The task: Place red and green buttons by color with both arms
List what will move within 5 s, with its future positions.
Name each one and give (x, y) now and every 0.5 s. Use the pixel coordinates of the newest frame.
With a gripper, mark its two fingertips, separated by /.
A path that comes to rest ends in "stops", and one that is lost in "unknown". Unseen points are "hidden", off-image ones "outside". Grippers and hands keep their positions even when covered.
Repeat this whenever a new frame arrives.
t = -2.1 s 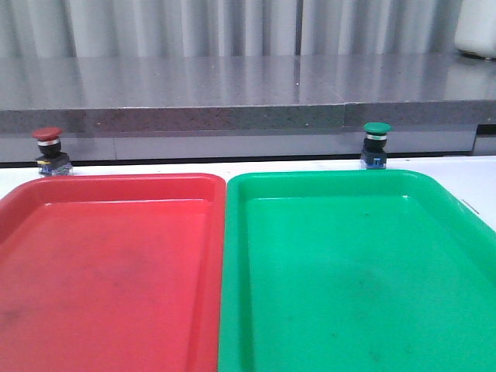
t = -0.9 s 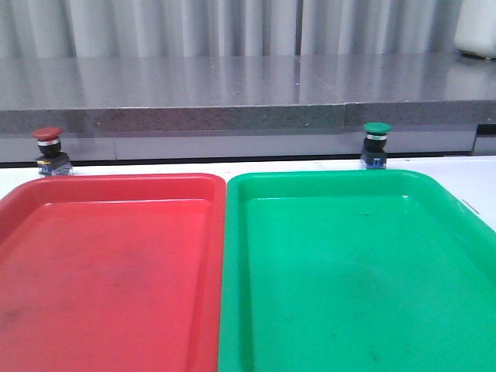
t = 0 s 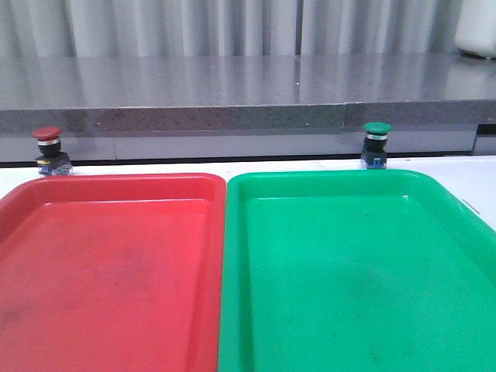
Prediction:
red push button: (52, 153) (52, 153) (52, 153) (52, 153) (52, 153) (52, 153) (52, 153) (52, 153) (45, 126) (39, 127) (35, 160)
robot's left gripper: outside outside outside outside outside outside (7, 135)/(53, 134) (41, 148)/(80, 146) (50, 135)/(73, 134) (17, 60)/(45, 56) (12, 88)/(44, 84)

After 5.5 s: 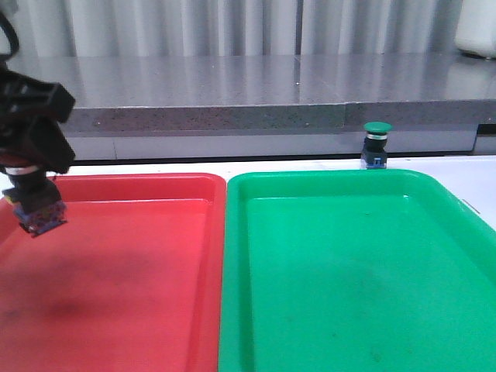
red push button: (33, 192) (43, 206) (54, 220) (63, 231) stops
robot's left gripper: (52, 172)/(83, 172) (86, 216)/(115, 218) (80, 219)/(126, 222) (49, 157)/(101, 157) outside/(2, 49) outside outside stops
robot's right gripper: outside outside outside outside outside outside outside outside outside (388, 96)/(434, 94) (348, 136)/(385, 134)

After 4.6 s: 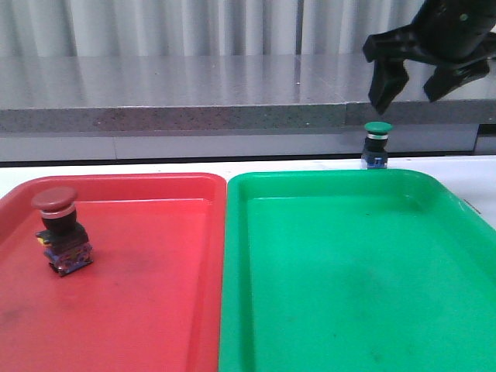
green push button: (375, 146) (375, 146) (374, 112) (376, 118) (379, 194) (377, 225) (378, 229) stops
robot's right gripper: (376, 104)/(420, 102) (346, 141)/(381, 139) (355, 125)/(377, 124) (339, 83)/(366, 82) (346, 184)/(376, 180) (340, 216)/(369, 212) (334, 209)/(380, 203) (371, 132)/(422, 124) (494, 33)/outside outside outside

